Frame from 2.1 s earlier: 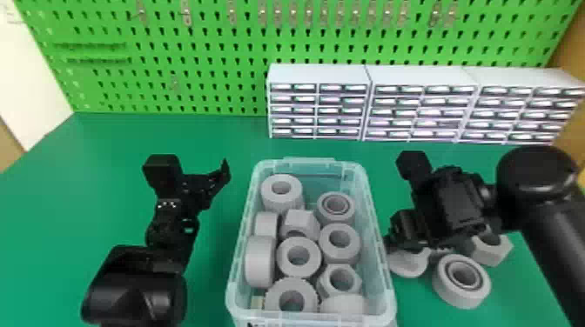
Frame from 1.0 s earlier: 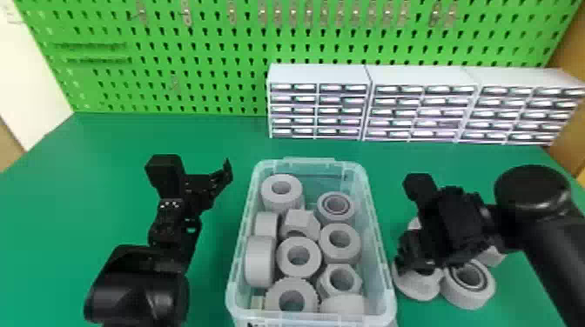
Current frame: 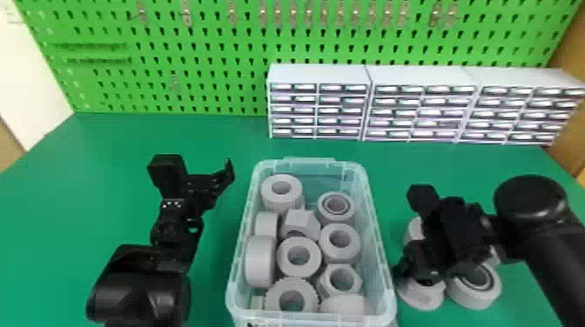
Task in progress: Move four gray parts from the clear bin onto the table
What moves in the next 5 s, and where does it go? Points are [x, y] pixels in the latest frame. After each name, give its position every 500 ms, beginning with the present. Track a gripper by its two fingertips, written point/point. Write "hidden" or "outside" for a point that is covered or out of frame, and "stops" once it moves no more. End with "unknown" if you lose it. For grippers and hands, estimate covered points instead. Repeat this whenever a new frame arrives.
robot's left gripper: [186, 160]/[230, 160] [185, 161]/[230, 161] [185, 162]/[230, 161] [186, 162]/[230, 162] [187, 162]/[231, 162] [187, 165]/[232, 165] [186, 166]/[230, 165] [183, 165]/[227, 163] [171, 161]/[217, 158] [177, 146]/[224, 144] [185, 145]/[232, 146]
robot's right gripper: [399, 280]/[422, 280] [395, 274]/[424, 274] [393, 241]/[422, 243] [396, 189]/[425, 195] [383, 143]/[406, 152] [399, 116]/[423, 123] [449, 103]/[482, 106] [488, 110]/[526, 113] [490, 133]/[528, 136] [473, 152]/[510, 152] [462, 146]/[498, 144]

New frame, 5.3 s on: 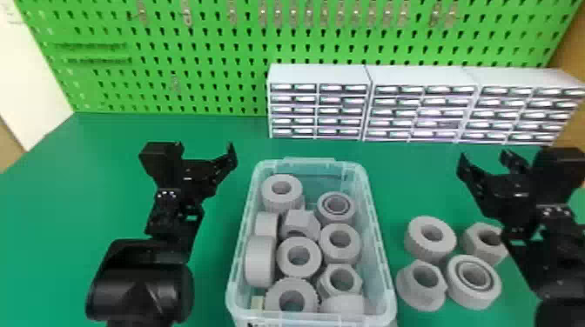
robot's right gripper: [467, 151]/[504, 149] [470, 153]/[507, 152] [468, 145]/[505, 142] [469, 146]/[506, 144] [466, 149]/[503, 147] [466, 146]/[502, 145] [465, 146]/[501, 145] [464, 152]/[500, 151] [463, 149]/[499, 148] [455, 151]/[491, 149] [458, 150]/[494, 148]

